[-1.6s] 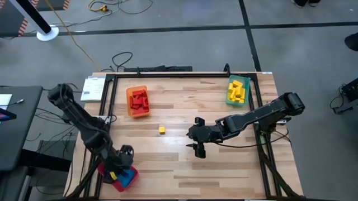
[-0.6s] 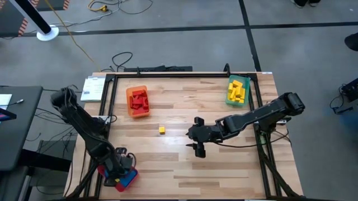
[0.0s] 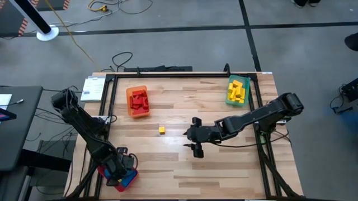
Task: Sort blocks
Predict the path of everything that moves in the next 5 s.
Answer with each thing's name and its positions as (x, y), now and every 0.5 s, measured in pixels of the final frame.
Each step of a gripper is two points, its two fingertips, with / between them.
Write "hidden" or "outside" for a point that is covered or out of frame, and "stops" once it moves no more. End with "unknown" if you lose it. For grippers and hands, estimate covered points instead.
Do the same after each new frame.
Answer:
robot's left gripper: (125, 168)/(122, 177) (125, 165)/(121, 177) (136, 151)/(134, 163) (141, 144)/(140, 156) (144, 140)/(144, 152) (154, 130)/(155, 141) (162, 129)/(163, 139) (163, 127)/(164, 135) (165, 123)/(165, 133) (167, 126)/(166, 131) (168, 129)/(168, 134)
robot's right gripper: (184, 145)/(184, 135) (176, 143)/(176, 134) (171, 142)/(172, 133) (167, 134)/(168, 125) (165, 132)/(166, 123) (171, 141)/(172, 132) (176, 144)/(177, 135) (177, 145)/(178, 136) (177, 145)/(177, 136) (176, 145)/(177, 136) (174, 138)/(176, 130)

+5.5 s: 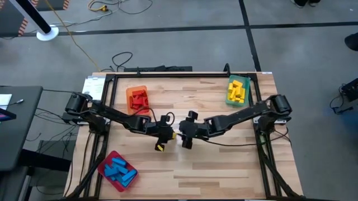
yellow cube: (173, 135) (179, 134) (179, 135) (180, 135) (180, 135) (181, 133) (188, 126) (204, 108) hidden hidden hidden
robot's left gripper: (174, 133)/(173, 138) (180, 132)/(179, 137) (182, 132)/(181, 137) (181, 133)/(180, 139) (181, 134)/(180, 139) (180, 133)/(179, 142) (171, 122)/(170, 133) (155, 119)/(156, 129) (158, 133)/(157, 144) (158, 136)/(156, 147) (158, 136)/(156, 147)
robot's right gripper: (177, 134)/(179, 125) (180, 138)/(182, 128) (181, 139)/(182, 130) (180, 139)/(182, 129) (181, 136)/(182, 132) (182, 136)/(182, 132) (186, 133)/(187, 128) (200, 114)/(203, 110) (217, 96)/(220, 93) (225, 89)/(228, 87) (234, 90)/(238, 88)

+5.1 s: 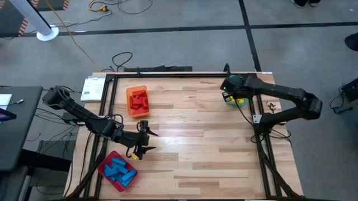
robot's left gripper: (158, 136)/(156, 147) (158, 136)/(156, 147) (158, 136)/(156, 147) (151, 133)/(149, 145) (137, 130)/(134, 143) (136, 132)/(133, 144) stops
robot's right gripper: (236, 91)/(240, 90) (239, 94)/(243, 93) (235, 95)/(243, 92) (224, 95)/(232, 92) (208, 125)/(209, 115) (205, 145)/(206, 133) (207, 144)/(207, 133) (216, 140)/(216, 129) (215, 133)/(216, 125) (221, 125)/(222, 119) (226, 119)/(227, 114)

